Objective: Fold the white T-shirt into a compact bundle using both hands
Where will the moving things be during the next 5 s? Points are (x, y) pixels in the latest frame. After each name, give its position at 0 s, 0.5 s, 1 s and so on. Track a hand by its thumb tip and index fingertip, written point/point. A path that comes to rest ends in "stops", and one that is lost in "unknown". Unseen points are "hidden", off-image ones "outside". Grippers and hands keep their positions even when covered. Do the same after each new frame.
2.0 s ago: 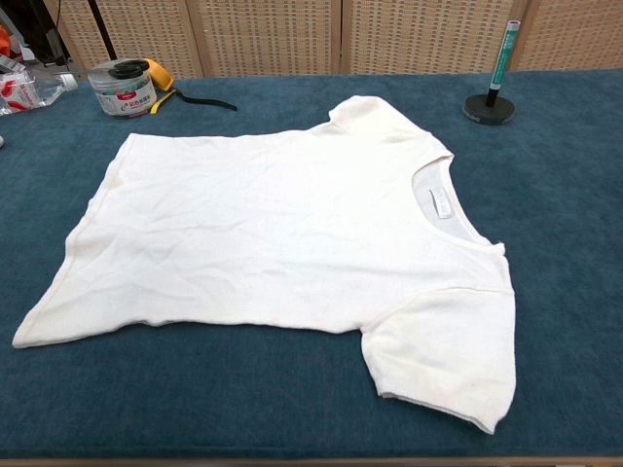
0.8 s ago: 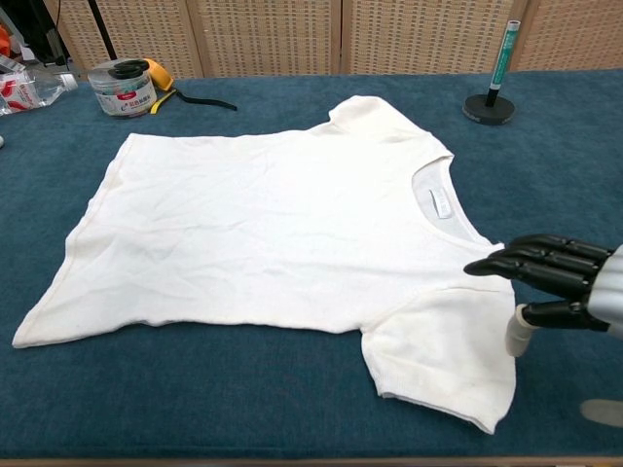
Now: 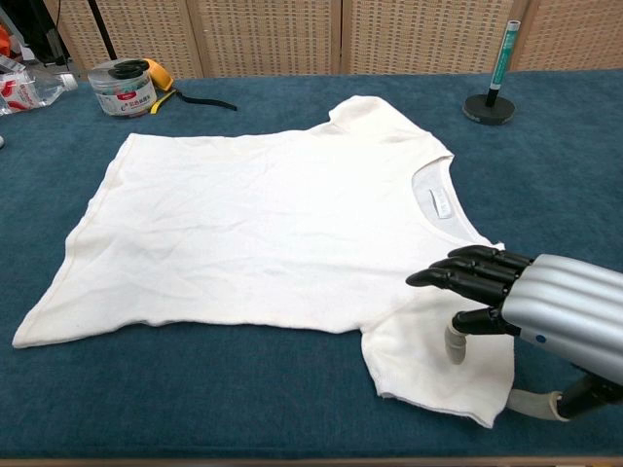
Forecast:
white T-shirt: (290, 241) (290, 241) (290, 241) (290, 241) (291, 240) (291, 240) (292, 240) (293, 240) (290, 248) (280, 286) (274, 325)
left robot hand: outside outside outside (0, 321)/(34, 256) (13, 341)/(73, 278) (31, 346)/(83, 293) (42, 335)/(76, 303) (45, 292)/(59, 295) (32, 301)/(43, 305) (9, 350)/(12, 350) (0, 389)/(0, 384)
right robot hand: (492, 397)/(458, 362) (479, 385)/(474, 377) (482, 381)/(476, 375) (482, 383)/(478, 377) (491, 377)/(486, 370) (498, 378)/(494, 372) (505, 380)/(500, 374) (508, 381)/(502, 375) (519, 395)/(514, 389) (556, 446)/(548, 445) (608, 465)/(598, 465)

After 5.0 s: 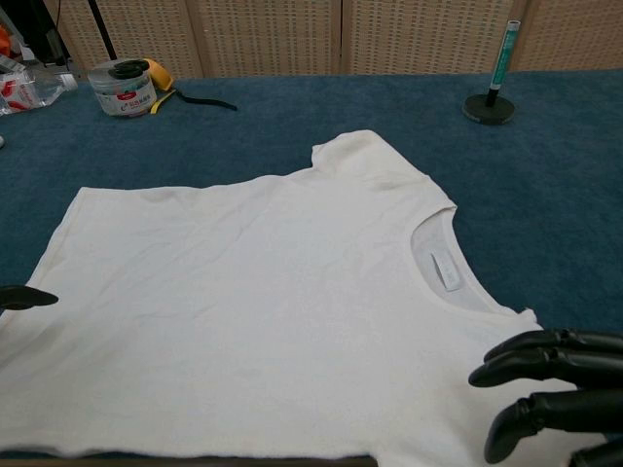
white T-shirt: (274, 325) (278, 274) (273, 245) (256, 226) (253, 224) (253, 225) (253, 222) (252, 217) stops
left robot hand: (0, 389)/(0, 384) (0, 282)/(0, 275) (31, 171)/(44, 175) (44, 166)/(56, 170) (56, 174)/(70, 173) (55, 179)/(80, 154) (19, 134)/(51, 80) outside outside outside outside
right robot hand: (608, 465)/(598, 465) (557, 334)/(543, 325) (445, 172)/(435, 166) (417, 139)/(409, 135) (413, 139)/(404, 135) (410, 137)/(402, 133) (400, 119)/(391, 115) (378, 107)/(370, 101) (366, 120)/(352, 91) (372, 133)/(349, 61) (416, 106)/(390, 16)

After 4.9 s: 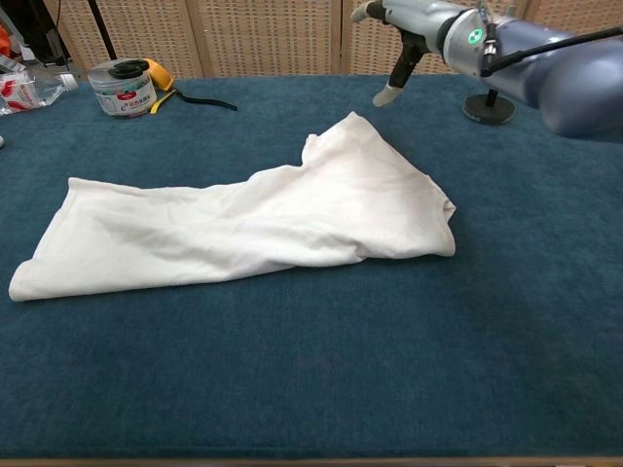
white T-shirt: (248, 216) (248, 216) (248, 216) (248, 216) (248, 216) (248, 216) (248, 216) (246, 215) (216, 210) (129, 203) (69, 202)
left robot hand: outside outside (16, 177)/(50, 127) (66, 181)/(84, 160) (84, 196)/(100, 177) (80, 197)/(94, 180) (83, 201)/(89, 185) (78, 200)/(80, 185) (42, 189)/(43, 175) (0, 176)/(1, 161) outside
right robot hand: (375, 103)/(352, 19) (583, 118)/(541, 3) outside outside outside outside outside outside outside outside outside

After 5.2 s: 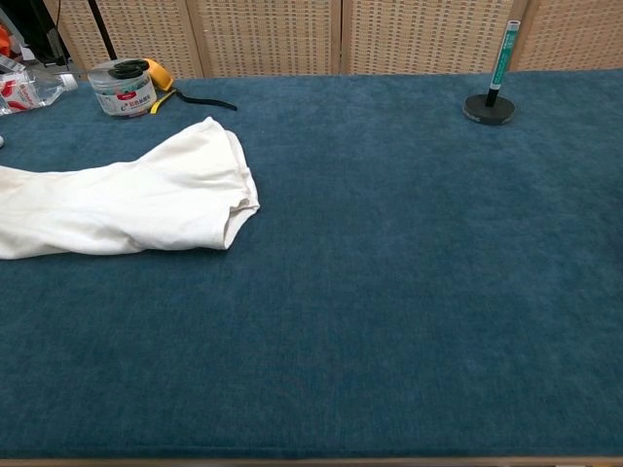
white T-shirt: (63, 202) (92, 197) (131, 193) (144, 194) (150, 198) stops
left robot hand: outside outside (131, 119)/(138, 107) (173, 135)/(179, 123) (207, 155)/(214, 131) (216, 157)/(230, 91) (136, 126)/(161, 54) (81, 158)/(113, 109) (95, 181)/(123, 150) (108, 183)/(129, 158) (114, 173)/(124, 156)

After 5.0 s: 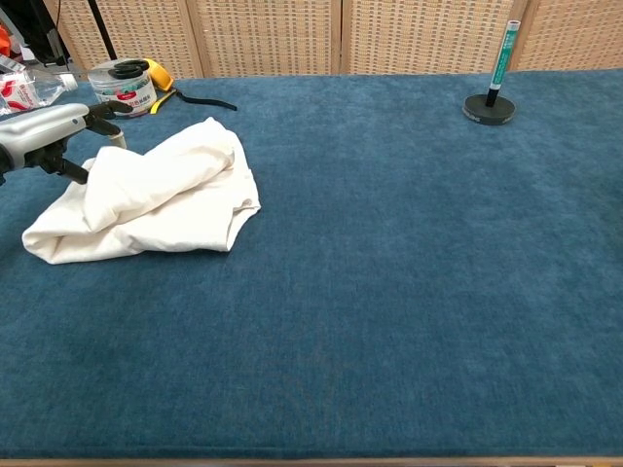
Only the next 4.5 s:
left robot hand: (114, 173)/(124, 156) (146, 159)/(156, 141) (200, 186)/(228, 173) (192, 169)/(233, 93) (179, 172)/(216, 89) (198, 192)/(237, 115) (232, 205)/(273, 136) (240, 215)/(283, 145) (226, 187)/(264, 91) outside

